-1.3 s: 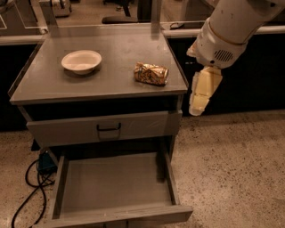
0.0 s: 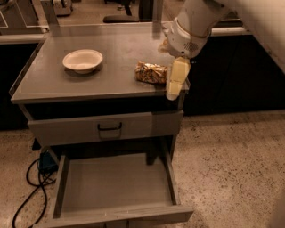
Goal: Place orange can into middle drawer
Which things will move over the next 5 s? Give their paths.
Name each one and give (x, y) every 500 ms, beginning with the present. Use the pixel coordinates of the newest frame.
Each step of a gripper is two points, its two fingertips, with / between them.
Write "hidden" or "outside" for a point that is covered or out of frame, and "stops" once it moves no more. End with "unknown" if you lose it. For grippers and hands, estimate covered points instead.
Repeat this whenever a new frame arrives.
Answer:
robot gripper: (171, 98)/(159, 49) (158, 90)/(146, 47) (159, 88)/(148, 45) (159, 87)/(148, 44) (161, 87)/(150, 46) (163, 88)/(153, 48) (163, 91)/(154, 52) (162, 93)/(155, 56) (160, 93)/(154, 60) (157, 92)/(153, 64) (154, 88)/(151, 65)

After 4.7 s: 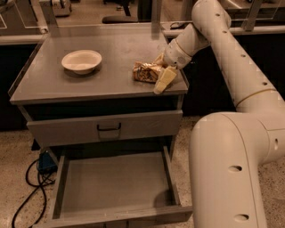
orange can: (149, 73) (145, 73) (140, 65) (137, 61) (138, 71) (139, 82) (142, 97) (145, 116) (149, 134) (143, 148) (137, 161)
robot gripper: (156, 92)/(152, 65) (153, 86)/(150, 65) (151, 77)/(147, 56) (150, 73)/(146, 50) (151, 84)/(147, 60) (152, 96)/(149, 70) (154, 111)/(150, 87) (156, 129)/(152, 106) (158, 147)/(154, 126) (151, 160)/(148, 140) (144, 173)/(141, 154)

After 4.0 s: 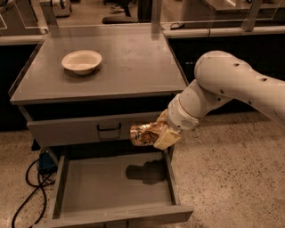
orange can: (149, 134) (143, 148) (137, 161) (134, 171) (135, 173) (136, 175) (136, 172) (134, 176) (133, 181) (131, 186) (131, 188)
robot gripper: (158, 147)/(154, 126) (151, 160)/(148, 140) (144, 173)/(141, 154) (140, 183)/(138, 164) (140, 185)/(138, 166) (141, 186)/(139, 168) (140, 184)/(140, 165) (139, 187)/(138, 169) (137, 192)/(137, 174) (136, 197)/(136, 179) (135, 199)/(135, 181)

